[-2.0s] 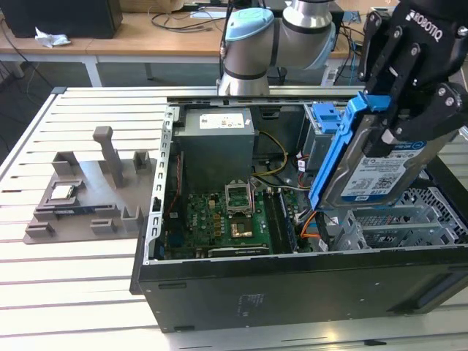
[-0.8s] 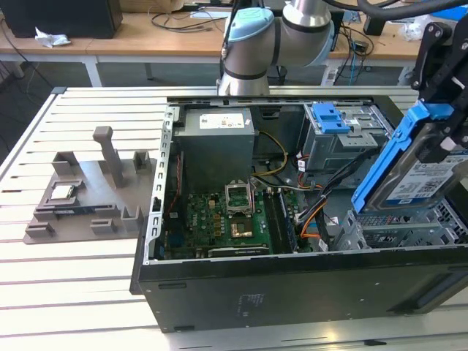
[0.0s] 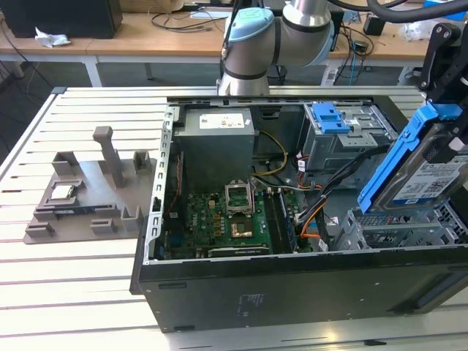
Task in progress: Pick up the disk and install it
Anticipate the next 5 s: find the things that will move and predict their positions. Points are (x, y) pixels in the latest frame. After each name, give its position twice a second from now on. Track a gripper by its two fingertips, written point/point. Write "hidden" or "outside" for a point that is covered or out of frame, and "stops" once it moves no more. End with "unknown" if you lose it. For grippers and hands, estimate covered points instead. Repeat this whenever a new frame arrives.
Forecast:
hard disk in blue caddy: (438, 159) (436, 162) (430, 170) (424, 179) (415, 189) (410, 195) (402, 204) (382, 230) (378, 235) stops
gripper: (414, 140)/(428, 159) (415, 141)/(427, 160) (410, 152)/(422, 171) (405, 160)/(415, 178) (398, 169)/(409, 187) (394, 176)/(404, 195) (391, 181)/(400, 199) (390, 179)/(402, 201) (391, 184)/(398, 197) (395, 190)/(395, 191) (396, 190)/(396, 191)

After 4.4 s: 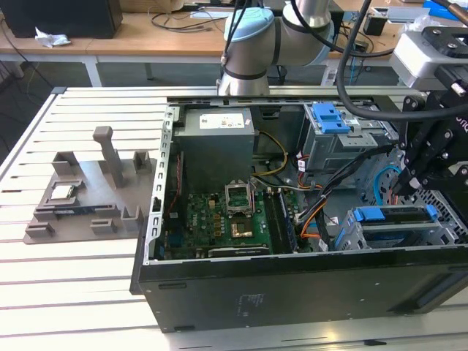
gripper: (394, 190)/(395, 191) (395, 190)/(395, 191) (403, 186)/(403, 187) (413, 182)/(413, 183) (415, 179)/(416, 179) (416, 179)/(416, 179) (411, 171)/(421, 187) (410, 169)/(419, 184) (409, 171)/(418, 186) (409, 174)/(418, 188) (411, 176)/(417, 186)

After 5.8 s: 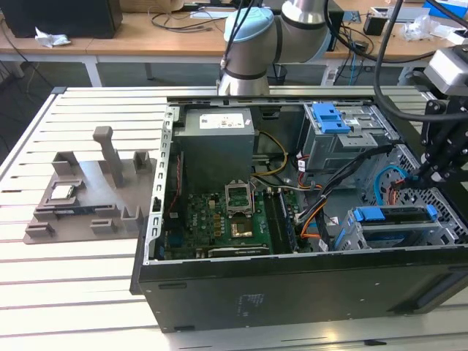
multicolored SATA power cable: (396, 190) (397, 194) (399, 197) stops
gripper: (415, 182)/(417, 186) (413, 193)/(416, 197) (409, 198)/(412, 202) (407, 199)/(409, 204) (406, 201)/(408, 205) (405, 202)/(407, 206) (403, 203)/(406, 207) (401, 205)/(403, 209) (401, 205)/(403, 210) (403, 199)/(407, 208) (414, 190)/(414, 191)

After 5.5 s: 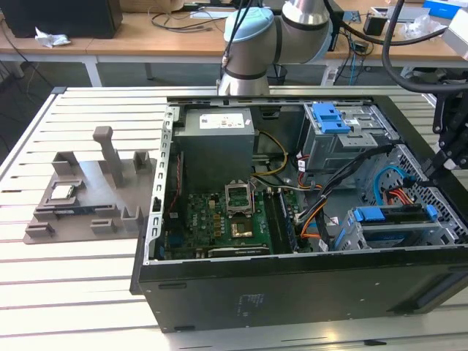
gripper: (426, 175)/(427, 175) (426, 174)/(427, 175) (424, 170)/(429, 179) (421, 167)/(431, 183) (410, 171)/(420, 187) (404, 176)/(412, 193) (403, 176)/(412, 193) (406, 183)/(408, 187) (409, 189)/(411, 193) (407, 193)/(409, 197) (404, 196)/(406, 200)

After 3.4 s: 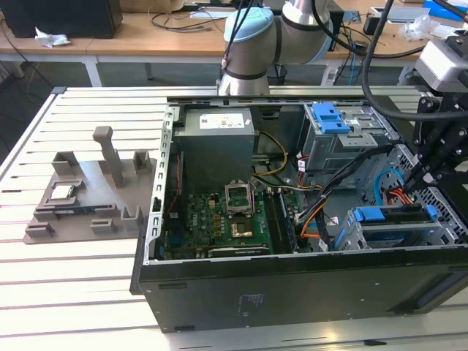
gripper: (406, 183)/(408, 186) (408, 187)/(410, 191) (407, 193)/(409, 196) (404, 196)/(406, 200) (403, 198)/(405, 202) (402, 200)/(404, 204) (399, 201)/(401, 204) stops

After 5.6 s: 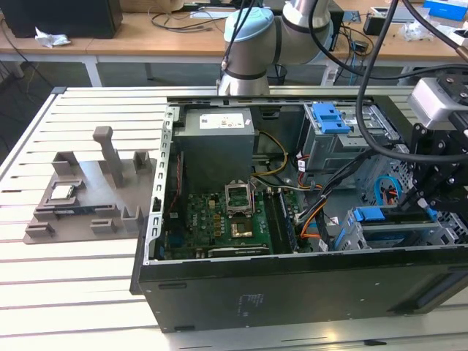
gripper: (402, 205)/(404, 209) (401, 206)/(403, 210) (400, 206)/(402, 210) (399, 206)/(401, 209) (397, 203)/(399, 206) (397, 204)/(399, 207) (396, 206)/(398, 209) (395, 205)/(398, 210) (396, 202)/(400, 210) (401, 194)/(406, 202) (407, 186)/(409, 190)

